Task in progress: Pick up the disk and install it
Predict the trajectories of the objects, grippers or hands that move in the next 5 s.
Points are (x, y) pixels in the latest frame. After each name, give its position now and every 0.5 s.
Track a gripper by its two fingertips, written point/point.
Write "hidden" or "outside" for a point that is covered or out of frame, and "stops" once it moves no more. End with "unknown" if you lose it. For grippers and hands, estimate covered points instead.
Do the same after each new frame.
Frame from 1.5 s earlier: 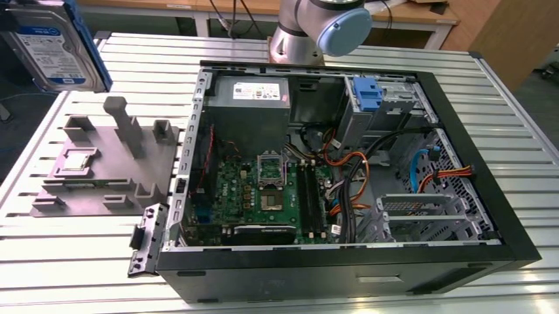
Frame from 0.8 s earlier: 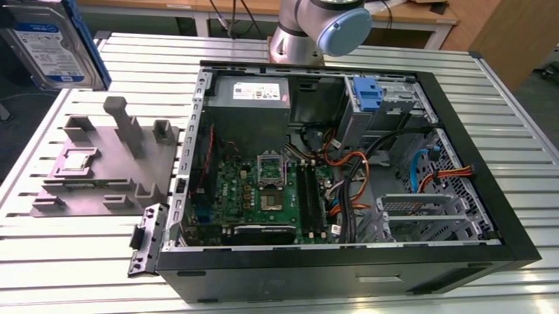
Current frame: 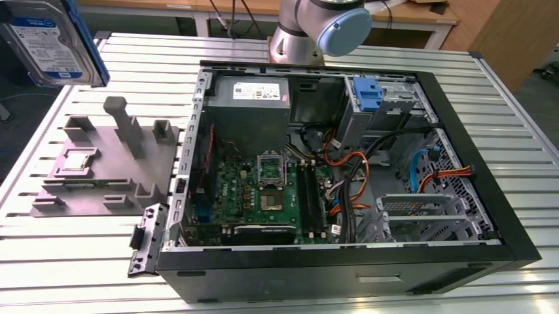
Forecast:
hard disk in blue caddy: (52, 41) (51, 40) (50, 39) (49, 38) (49, 37) (51, 37) (53, 36) (51, 33) (46, 26) (42, 18) (38, 14)
gripper: (14, 12)/(4, 23) (12, 9)/(1, 19) (10, 6)/outside (10, 6)/outside (10, 6)/outside (13, 6)/(3, 16) (15, 6)/(5, 17) (13, 3)/(3, 13) outside outside outside

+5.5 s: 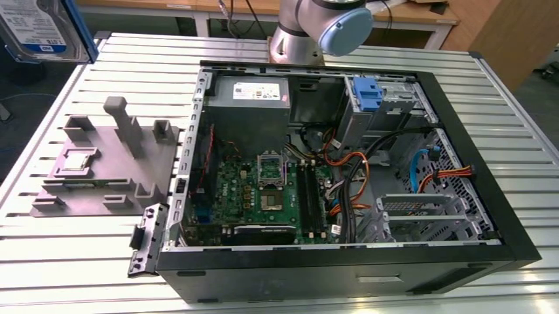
hard disk in blue caddy: (36, 16) (35, 18) (36, 18) (39, 18) (41, 18) (43, 18) (45, 19) (49, 19) (52, 19) (55, 19) (59, 19)

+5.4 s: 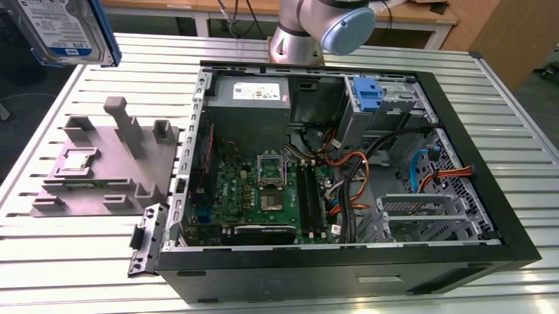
hard disk in blue caddy: (62, 19) (66, 19) (70, 19) (74, 20) (79, 20) (83, 20) (87, 20) (91, 20) (95, 21) stops

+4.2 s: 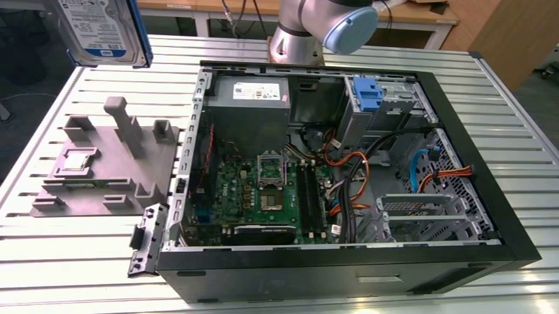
hard disk in blue caddy: (97, 21) (98, 21) (100, 21) (101, 21) (104, 21) (107, 21) (110, 21) (112, 21) (116, 21) (119, 21) (121, 22)

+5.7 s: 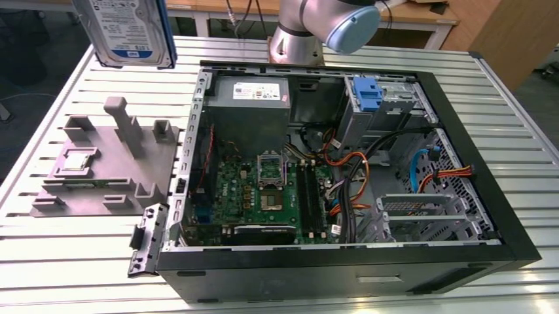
hard disk in blue caddy: (124, 22) (126, 22) (128, 22) (131, 22) (133, 22) (135, 22) (137, 22) (140, 22) (142, 23) (144, 23) (147, 23)

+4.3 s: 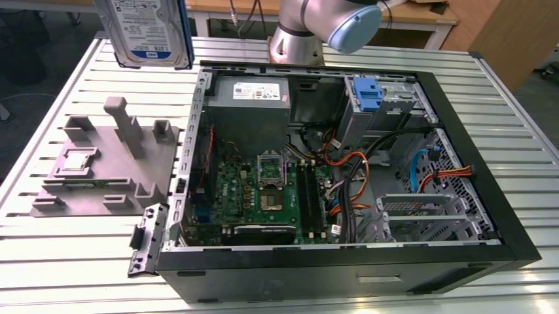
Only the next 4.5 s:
hard disk in blue caddy: (143, 23) (146, 23) (149, 23) (152, 23) (155, 23) (158, 23) (162, 23) (165, 23) (168, 23) (171, 24)

